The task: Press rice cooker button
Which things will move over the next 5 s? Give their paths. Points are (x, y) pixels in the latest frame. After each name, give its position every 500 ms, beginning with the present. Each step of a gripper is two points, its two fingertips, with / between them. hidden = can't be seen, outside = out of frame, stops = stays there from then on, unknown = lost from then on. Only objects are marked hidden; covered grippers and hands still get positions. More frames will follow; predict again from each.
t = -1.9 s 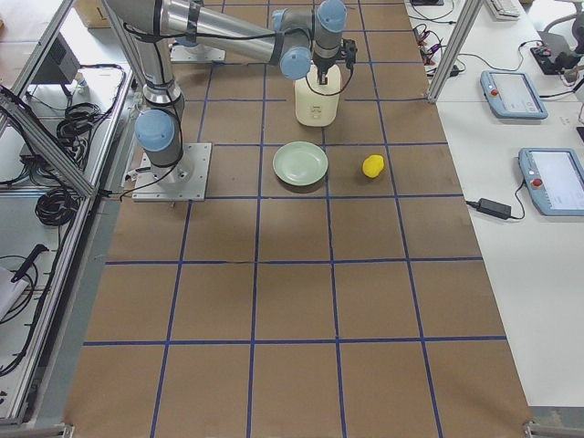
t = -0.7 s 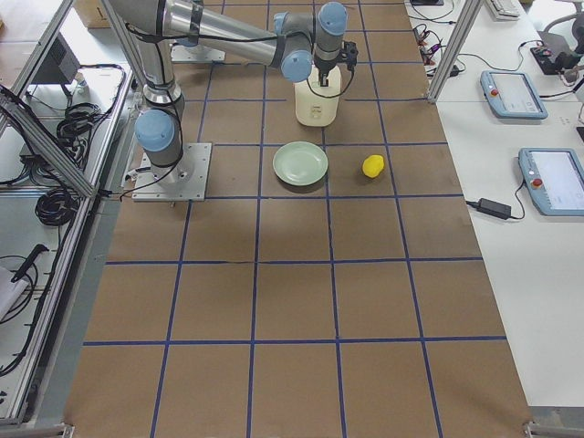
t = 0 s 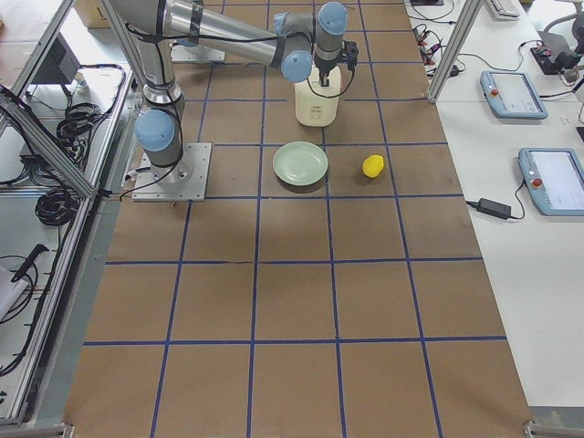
cream rice cooker: (318, 93) (318, 92) (318, 90) (318, 88) (318, 82) (318, 76) stops
robot's right gripper: (321, 82)/(321, 82) (321, 78)/(321, 78) (319, 72)/(319, 72) (323, 60)/(324, 72) (326, 51)/(327, 71) (330, 48)/(329, 68) (330, 58)/(328, 76) (339, 54)/(337, 73) (333, 52)/(331, 72) stops

